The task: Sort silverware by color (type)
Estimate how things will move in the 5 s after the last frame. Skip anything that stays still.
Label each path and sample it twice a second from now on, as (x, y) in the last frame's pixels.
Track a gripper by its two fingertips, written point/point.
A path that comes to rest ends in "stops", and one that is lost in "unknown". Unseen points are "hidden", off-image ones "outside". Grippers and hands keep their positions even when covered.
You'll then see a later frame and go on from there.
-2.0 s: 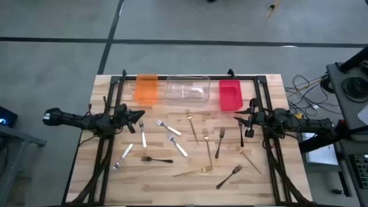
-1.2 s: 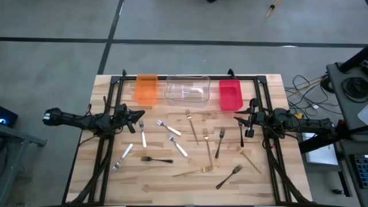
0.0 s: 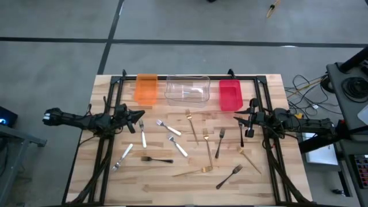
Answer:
robot's left gripper: (145, 112)/(145, 112) (145, 112)/(145, 112) (145, 111)/(145, 111) (143, 107)/(143, 107) (139, 100)/(139, 100) (143, 101)/(143, 101) (156, 108)/(156, 108) (150, 130)/(150, 130) (150, 140)/(150, 140) (144, 139)/(146, 139) (138, 136)/(144, 137)
robot's right gripper: (231, 119)/(232, 115) (231, 119)/(232, 115) (231, 119)/(232, 115) (232, 119)/(231, 117) (236, 114)/(236, 110) (230, 102)/(232, 99) (227, 96)/(229, 92) stops

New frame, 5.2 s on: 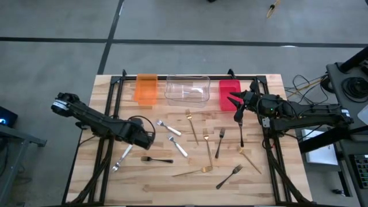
white-handled fork: hidden hidden hidden hidden hidden hidden hidden (146, 134) (156, 124) (164, 109) (172, 95)
robot's left gripper: (137, 136)/(143, 137) (140, 137)/(146, 137) (139, 137)/(147, 137) (139, 134)/(147, 135) (140, 135)/(147, 135) (143, 135)/(145, 135) (143, 135)/(143, 135) (141, 133)/(142, 134) (156, 126)/(157, 126) (163, 112)/(163, 112) (173, 88)/(174, 88)

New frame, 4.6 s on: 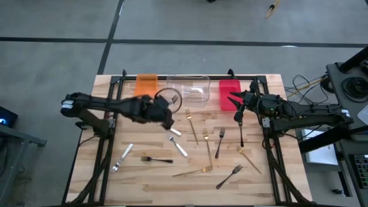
white-handled fork: (165, 106) (174, 92) (183, 78) (186, 74) (187, 78) (188, 83) (189, 87) stops
robot's left gripper: (164, 107)/(165, 108) (176, 83)/(177, 84) (182, 74)/(182, 75) (183, 73)/(183, 74) (187, 74)/(187, 75) (187, 82)/(186, 83) (187, 86)/(187, 87) (187, 88)/(187, 89) stops

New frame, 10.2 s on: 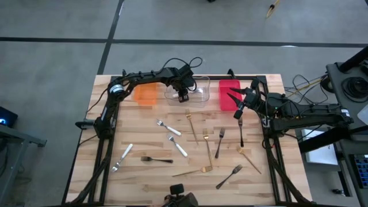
robot's left gripper: (185, 90)/(185, 92) (184, 86)/(185, 91) (184, 82)/(186, 87) (181, 83)/(182, 88) (174, 82)/(176, 87) (173, 79)/(175, 84) (172, 75)/(174, 80) (167, 69)/(170, 73) (168, 70)/(171, 75) (159, 73)/(163, 77) (156, 75)/(159, 80)
robot's right gripper: (227, 93)/(229, 89) (227, 93)/(229, 89) (227, 93)/(229, 89) (227, 93)/(229, 89) (223, 91)/(225, 87) (213, 79)/(216, 76) (214, 85)/(217, 82) (222, 119)/(224, 118) (229, 125)/(232, 125) (231, 135)/(233, 133) (223, 137)/(226, 136)

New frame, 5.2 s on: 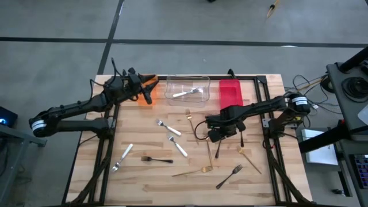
black fork: (220, 143) (220, 143) (220, 143) (220, 143) (220, 143) (221, 143) (223, 143) (218, 138) (212, 134) (206, 130) (206, 114)
robot's right gripper: (222, 139)/(226, 137) (220, 139)/(225, 138) (219, 139)/(225, 138) (220, 141)/(225, 140) (219, 140)/(224, 139) (220, 140)/(223, 139) (221, 139)/(222, 139) (220, 138)/(220, 138) (214, 135)/(214, 135) (204, 127)/(204, 127) (204, 109)/(204, 109)

